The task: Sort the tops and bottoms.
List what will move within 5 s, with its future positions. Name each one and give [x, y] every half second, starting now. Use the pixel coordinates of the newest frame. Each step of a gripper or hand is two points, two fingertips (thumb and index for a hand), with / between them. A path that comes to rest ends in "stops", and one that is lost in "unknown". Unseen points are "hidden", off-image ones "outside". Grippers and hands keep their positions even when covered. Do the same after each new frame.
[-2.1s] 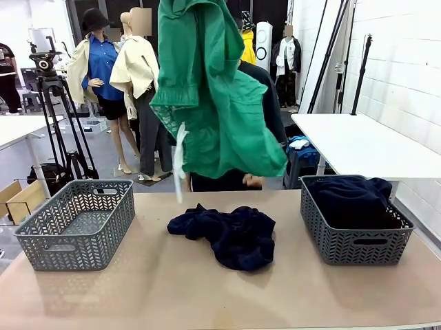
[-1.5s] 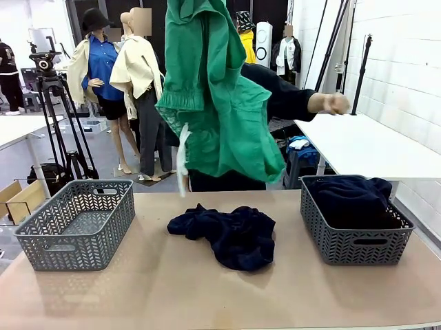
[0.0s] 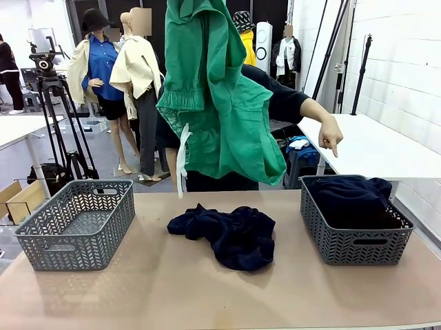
green shorts: [217, 95] [240, 94] [264, 92] [312, 94] [370, 129] [384, 156] [382, 163] [377, 182] [373, 205] [373, 209] [373, 209]
hand on the left: [181, 195]/[179, 205] [184, 198]/[182, 207] [186, 200]/[184, 210] [187, 201]/[185, 211] stops
robot's left gripper: outside outside outside outside [381, 27]/[380, 26] [378, 79]/[377, 78] [383, 73]/[382, 71] [377, 122]/[376, 121] [366, 172]/[366, 171] [373, 193]/[372, 192] [375, 181]/[365, 169]

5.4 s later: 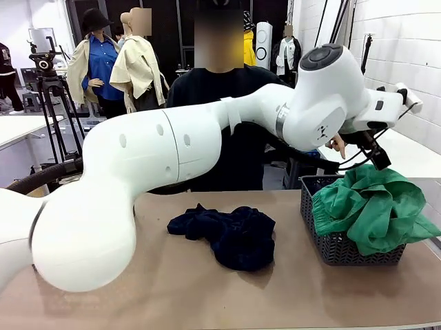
hand on the right: [333, 148]/[344, 159] [300, 170]/[307, 179] [265, 194]/[270, 202] [263, 195]/[267, 205] stops
robot's left gripper: [382, 168]/[365, 148] [336, 117]/[322, 93] [186, 95]/[166, 72] [109, 168]/[75, 149] [98, 183]/[63, 165] [99, 183]/[64, 165] [99, 183]/[64, 165] [99, 182]/[64, 165] [41, 157]/outside outside [0, 163]/outside
robot's right gripper: outside outside outside outside outside outside outside outside/[435, 128] [378, 68]/[358, 72] [321, 97]/[308, 101] [301, 115]/[288, 120]

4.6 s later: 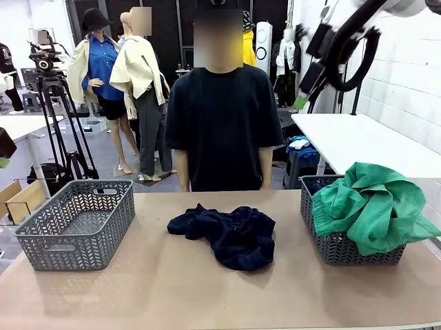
navy shorts: [227, 235] [227, 235] [227, 235] [227, 235] [227, 235] [227, 235] [226, 235] [226, 236] [226, 236] [227, 235] [233, 221]
robot's right gripper: [311, 103]/[299, 108] [304, 110]/[292, 116] [287, 137]/[273, 142] [260, 190]/[247, 195] [262, 217]/[246, 223] [265, 227]/[246, 236] [260, 227]/[240, 235] [257, 232]/[241, 238] [251, 234]/[247, 235] [251, 232]/[248, 233] [258, 199]/[255, 200]

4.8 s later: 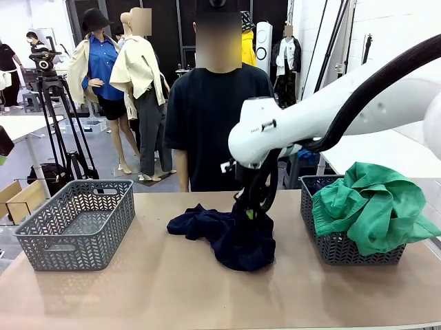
navy shorts: [227, 234] [240, 201] [262, 150] [247, 129] [251, 124] [252, 123] [252, 123] [252, 123] [252, 124] [252, 124] [297, 110]
hand on the left: [191, 201]/[189, 211] [191, 201]/[189, 211] [191, 201]/[189, 211] [191, 201]/[189, 211] [191, 201]/[189, 211] [190, 201]/[188, 211] [187, 200]/[184, 209] [184, 199]/[181, 208] [182, 198]/[179, 208] [185, 199]/[182, 209] [190, 200]/[187, 210]
hand on the right: [260, 196]/[264, 206] [260, 196]/[264, 206] [260, 194]/[263, 203] [256, 187]/[258, 192] [261, 159]/[266, 166] [305, 147]/[314, 158] [329, 148]/[339, 160] [327, 147]/[338, 158] [325, 146]/[336, 157] [327, 144]/[338, 155] [329, 143]/[339, 154]
robot's right gripper: [253, 219]/[250, 220] [266, 153]/[263, 154] [268, 81]/[266, 82] [269, 47]/[267, 47] [260, 40]/[258, 41] [263, 40]/[260, 41] [263, 40]/[260, 41] [263, 40]/[260, 41] [263, 40]/[260, 41] [263, 40]/[260, 41] [297, 22]/[294, 23]

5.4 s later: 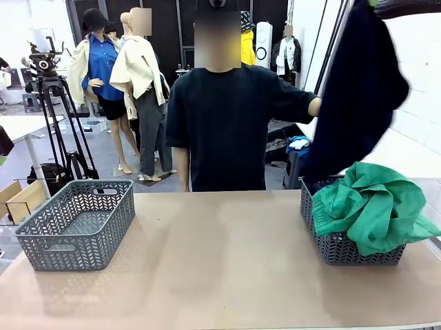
green shorts: [373, 209] [373, 209] [373, 209] [373, 212] [373, 214] [375, 222] [376, 225] [373, 221] stops
navy shorts: [358, 91] [371, 111] [375, 122] [365, 145] [363, 164] [366, 186] [367, 193] [369, 184] stops
robot's right gripper: [374, 3]/[370, 5] [398, 29]/[394, 30] [398, 51]/[395, 52] [373, 90]/[370, 90] [371, 130]/[368, 130] [389, 202]/[385, 203] [391, 227]/[387, 228] [381, 195]/[377, 195] [366, 202]/[362, 202] [372, 184]/[359, 185] [383, 171]/[353, 174]

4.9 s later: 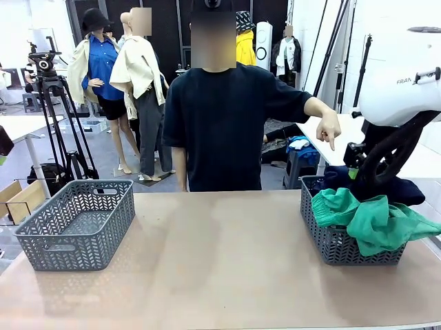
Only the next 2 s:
hand on the right: [324, 140]/[333, 151] [317, 143]/[326, 151] [273, 184]/[279, 191] [263, 192]/[267, 201] [258, 192]/[262, 202]
robot's right gripper: [381, 175]/[354, 177] [397, 150]/[362, 151] outside/[411, 127] outside outside/[439, 122]

